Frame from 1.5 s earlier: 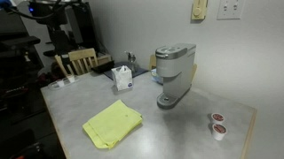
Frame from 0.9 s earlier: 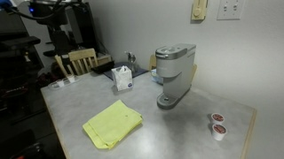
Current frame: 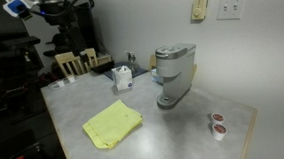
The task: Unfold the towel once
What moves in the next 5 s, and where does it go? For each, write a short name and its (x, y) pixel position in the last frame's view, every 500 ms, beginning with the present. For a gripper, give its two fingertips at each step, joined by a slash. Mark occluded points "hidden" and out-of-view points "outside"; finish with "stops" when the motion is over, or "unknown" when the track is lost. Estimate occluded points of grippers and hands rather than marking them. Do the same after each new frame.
black two-finger gripper: (87, 66)/(79, 63) (91, 71)/(83, 67) (95, 76)/(86, 71) (100, 79)/(91, 72) (106, 79)/(95, 72) (112, 86)/(99, 77) (120, 96)/(105, 84) (128, 105)/(110, 92) (125, 110)/(110, 95) (126, 117)/(111, 102) (129, 120)/(114, 106)

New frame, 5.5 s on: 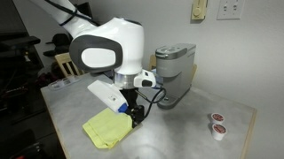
black two-finger gripper: (134, 127)/(117, 112) (132, 130)/(115, 116) (134, 127)/(116, 114) (135, 128)/(117, 116) (139, 134)/(122, 120) (139, 135)/(124, 120) (136, 134)/(123, 118) (135, 136)/(122, 119) (133, 135)/(123, 122) (131, 133)/(124, 124) (129, 130)/(126, 126)

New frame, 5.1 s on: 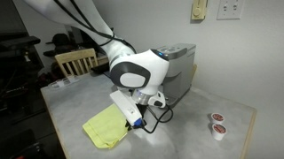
black two-finger gripper: (128, 130)/(126, 127) (130, 128)/(129, 125) (131, 124)/(129, 122) (129, 119)/(127, 117) (127, 114)/(126, 113) (124, 112)/(122, 111) (121, 110)/(119, 109) (118, 108)/(116, 107) (116, 106)/(114, 105) (114, 105)/(113, 103) (112, 103)/(111, 102)

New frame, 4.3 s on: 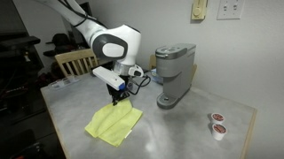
yellow towel: (114, 121) (114, 121) (113, 120) (112, 119) (112, 118) (111, 118) (110, 117) (110, 116) stops
black two-finger gripper: (114, 105)/(113, 104) (113, 104)/(111, 102) (111, 102)/(110, 101) (108, 100)/(107, 99) (106, 99)/(105, 98) (105, 98)/(103, 97) (104, 96)/(103, 94) (103, 94)/(102, 92) (103, 92)/(102, 91) stops

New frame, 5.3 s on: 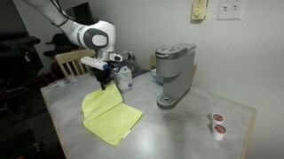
black two-finger gripper: (104, 90)/(102, 88) (101, 91)/(100, 90) (99, 92)/(98, 90) (97, 91)/(96, 90) (96, 91)/(94, 90) (96, 91)/(92, 89) (98, 92)/(89, 87) (101, 92)/(88, 85) (103, 91)/(89, 84) (103, 91)/(91, 84) (103, 91)/(92, 84)

